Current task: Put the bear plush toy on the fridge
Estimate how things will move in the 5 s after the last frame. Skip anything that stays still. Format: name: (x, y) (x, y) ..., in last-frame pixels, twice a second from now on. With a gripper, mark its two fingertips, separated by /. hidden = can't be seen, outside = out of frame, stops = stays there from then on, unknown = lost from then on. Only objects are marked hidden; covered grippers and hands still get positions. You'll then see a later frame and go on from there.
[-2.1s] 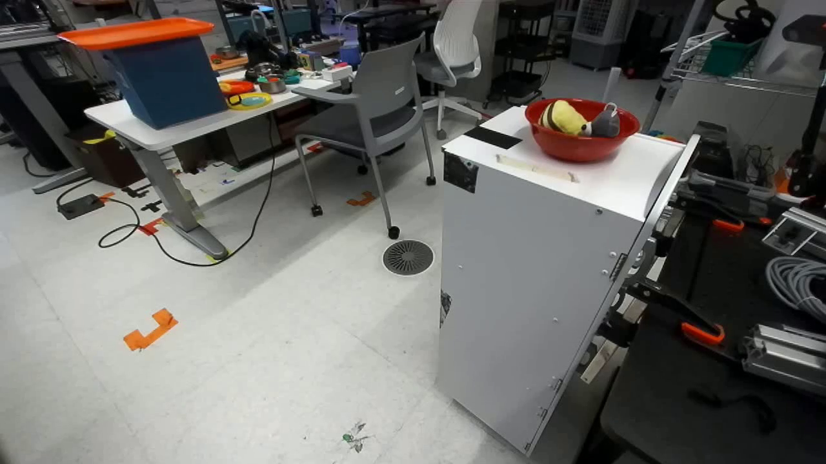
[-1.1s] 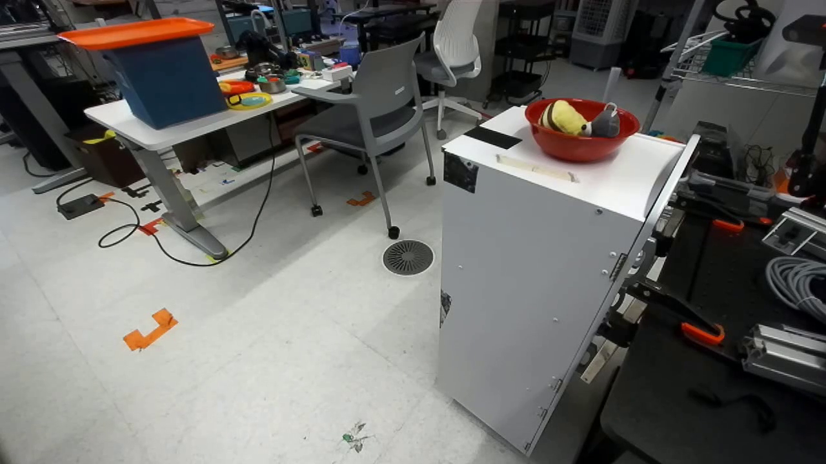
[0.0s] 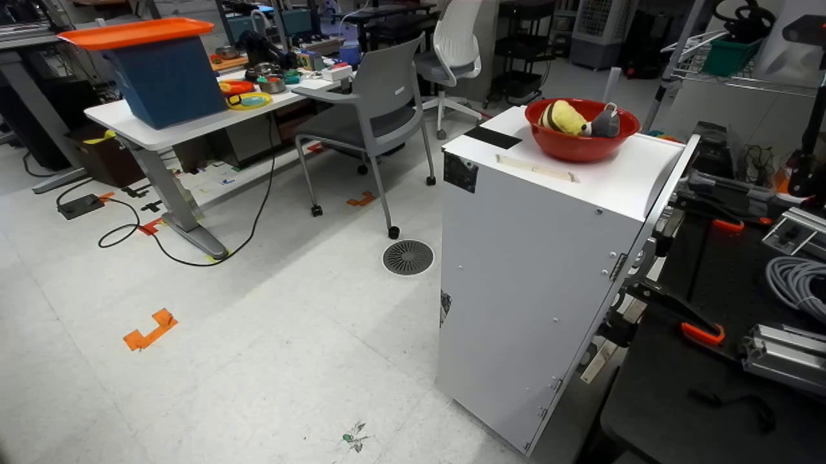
black robot gripper: outside outside outside outside outside outside (595, 34)/(614, 18) (587, 41)/(608, 23) (577, 33)/(600, 17) stops

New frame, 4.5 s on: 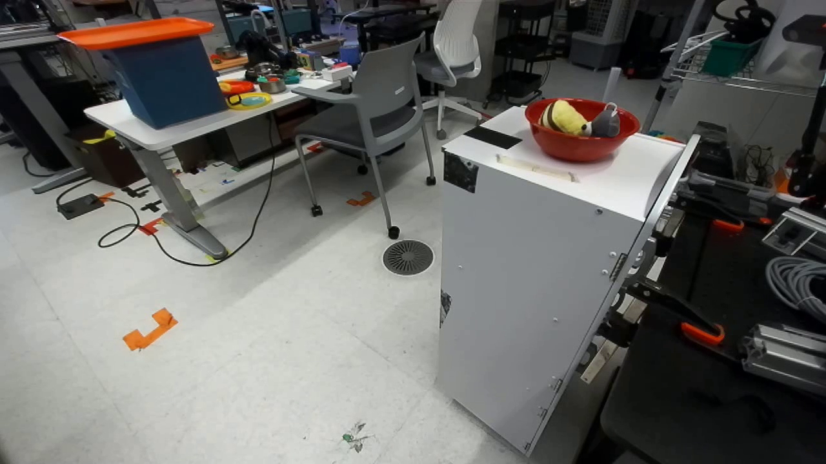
black robot gripper: (576, 31)/(599, 15) (577, 35)/(600, 18) (573, 51)/(594, 32) (568, 88)/(586, 64) (558, 116)/(575, 89) (548, 121)/(561, 101) (542, 117)/(551, 104) (536, 113)/(543, 104) (532, 110)/(538, 104) (534, 111)/(544, 97) (532, 106)/(546, 85)

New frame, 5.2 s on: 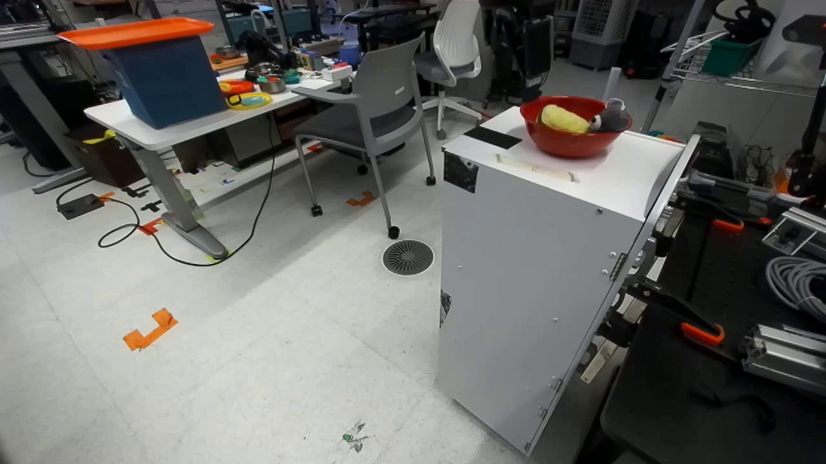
black robot gripper: (530, 102)/(546, 77) (518, 75)/(537, 53) (523, 72)/(542, 50) (546, 79)/(565, 56) (572, 102)/(590, 76) (582, 126)/(601, 98) (582, 126)/(601, 98) (592, 121)/(610, 94) (601, 118)/(619, 92) (608, 129)/(626, 102) (612, 132)/(628, 106)

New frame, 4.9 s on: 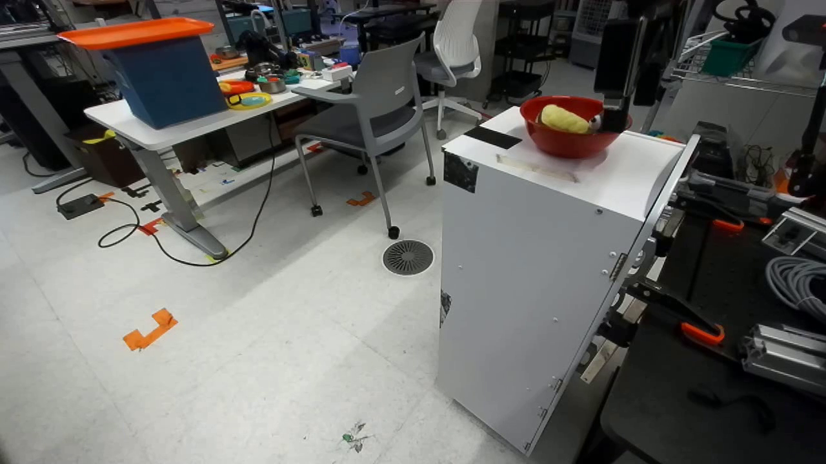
black robot gripper: (612, 133)/(629, 106) (612, 130)/(628, 105) (613, 128)/(628, 104) (624, 117)/(639, 94) (657, 89)/(673, 68) (679, 74)/(695, 53) (687, 72)/(703, 52) (694, 62)/(712, 42) (723, 34)/(740, 17) (725, 30)/(742, 14) (721, 23)/(740, 9)

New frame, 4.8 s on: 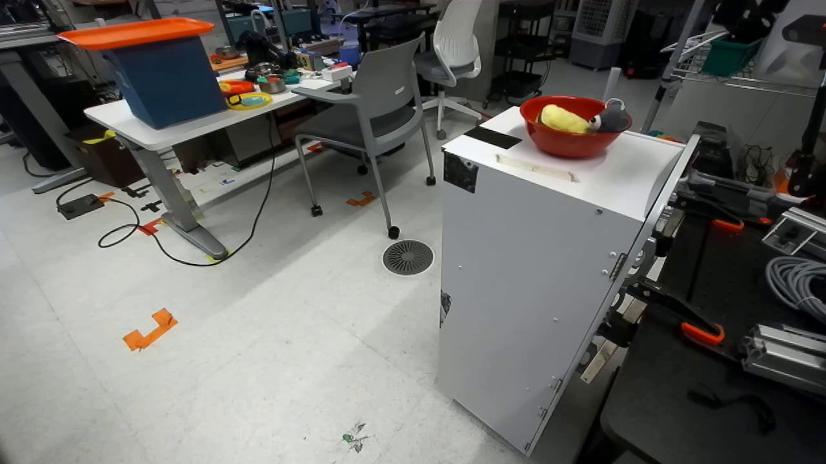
black robot gripper: (721, 23)/(740, 9) outside outside (621, 28)/(641, 13) (600, 35)/(624, 19) (596, 44)/(620, 26) (598, 52)/(622, 33) (598, 65)/(621, 43) (590, 85)/(614, 61) (585, 101)/(609, 75) (586, 109)/(610, 82)

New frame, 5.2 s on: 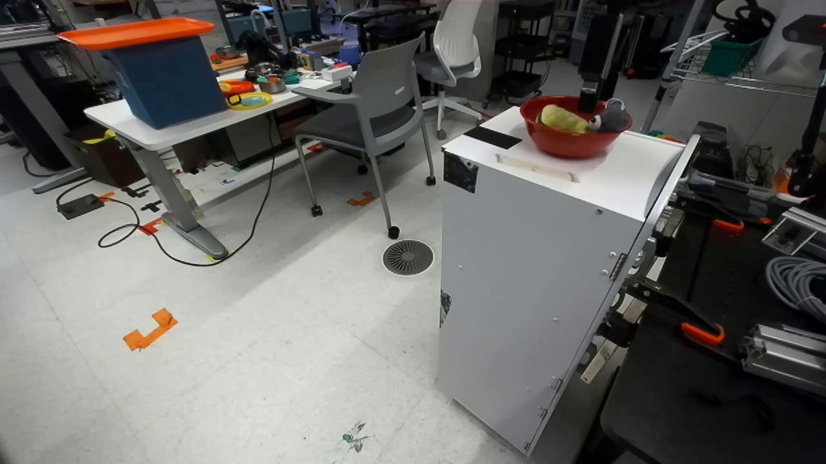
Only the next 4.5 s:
gray bear plush toy: (612, 119) (609, 119) (600, 124) (600, 125) (610, 121) (626, 113) (661, 89) (693, 77) (702, 72) (688, 74)
black robot gripper: (586, 112)/(610, 85) (593, 124)/(614, 101) (596, 130)/(605, 120) (599, 131)/(607, 122) (610, 123)/(618, 115) (627, 110)/(635, 102) (664, 86)/(671, 79) (694, 73)/(701, 67) (701, 69)/(709, 63) (690, 72)/(697, 64)

